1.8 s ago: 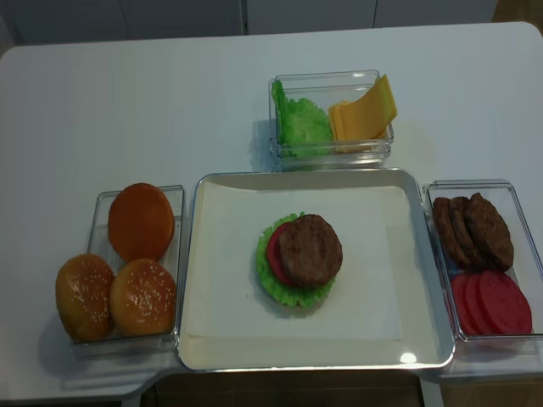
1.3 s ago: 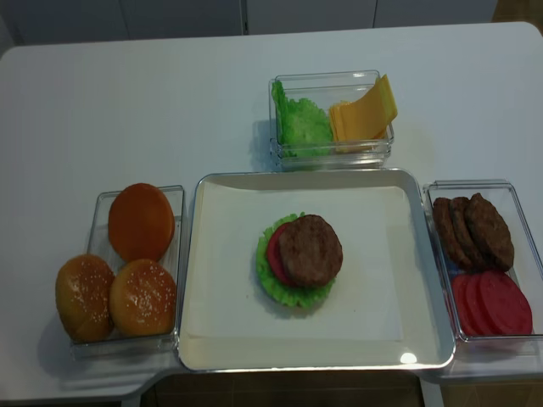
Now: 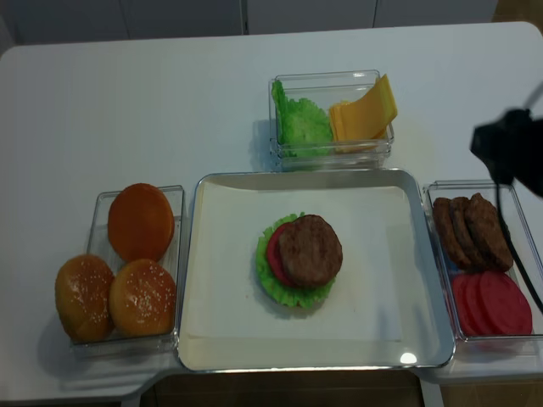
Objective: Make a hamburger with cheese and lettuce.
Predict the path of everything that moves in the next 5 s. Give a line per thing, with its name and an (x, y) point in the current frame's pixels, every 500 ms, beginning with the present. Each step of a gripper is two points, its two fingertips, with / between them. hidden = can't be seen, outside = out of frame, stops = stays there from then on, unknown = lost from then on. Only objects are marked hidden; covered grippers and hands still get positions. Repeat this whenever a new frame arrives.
black robot gripper: (495, 180)/(504, 183) (419, 110)/(437, 114) (384, 99)/(406, 104) (382, 107)/(398, 111) (383, 111)/(390, 113) (381, 110)/(398, 113) (382, 112)/(394, 114) (385, 110)/(390, 111) (387, 104)/(392, 106) (385, 111)/(390, 112) (382, 114)/(394, 116)

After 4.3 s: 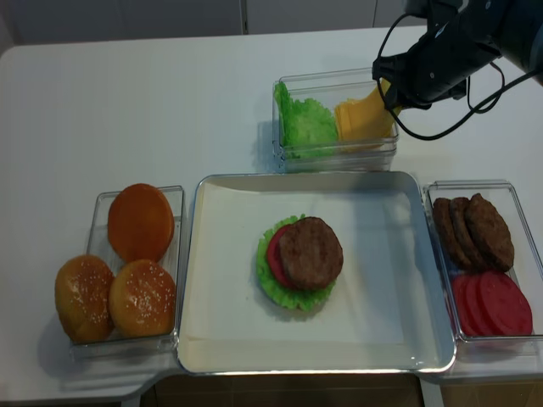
yellow cheese slice: (373, 113) (372, 117) (372, 117) (372, 117) (370, 117) (369, 117) (373, 113) (385, 98) (388, 103) (357, 142) (317, 190)
black robot gripper: (386, 108)/(391, 109) (384, 114)/(390, 116) (380, 114)/(400, 117) (380, 113)/(402, 116) (384, 116)/(396, 118) (386, 117)/(391, 118) (388, 110)/(393, 111) (393, 90)/(398, 91) (394, 97)/(400, 98) (362, 136)/(368, 137) (320, 181)/(326, 182)

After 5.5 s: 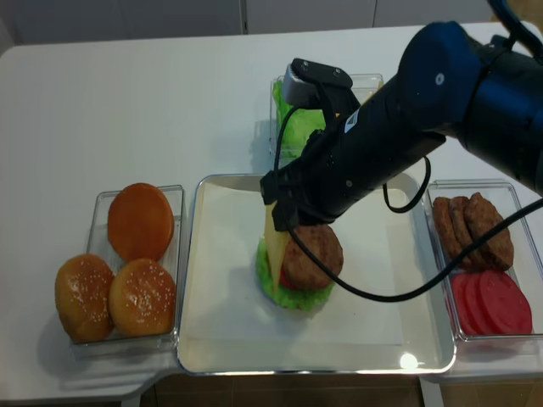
yellow cheese slice: (276, 240) (296, 242) (300, 249) (303, 253) (303, 256) stops
black robot gripper: (277, 229)/(283, 230) (310, 233)/(316, 233) (316, 240)/(322, 239) (325, 244)/(331, 242) (326, 250)/(332, 248) (322, 252)/(337, 249) (336, 244)/(352, 240) (388, 221)/(405, 216) (464, 228)/(482, 224) outside outside

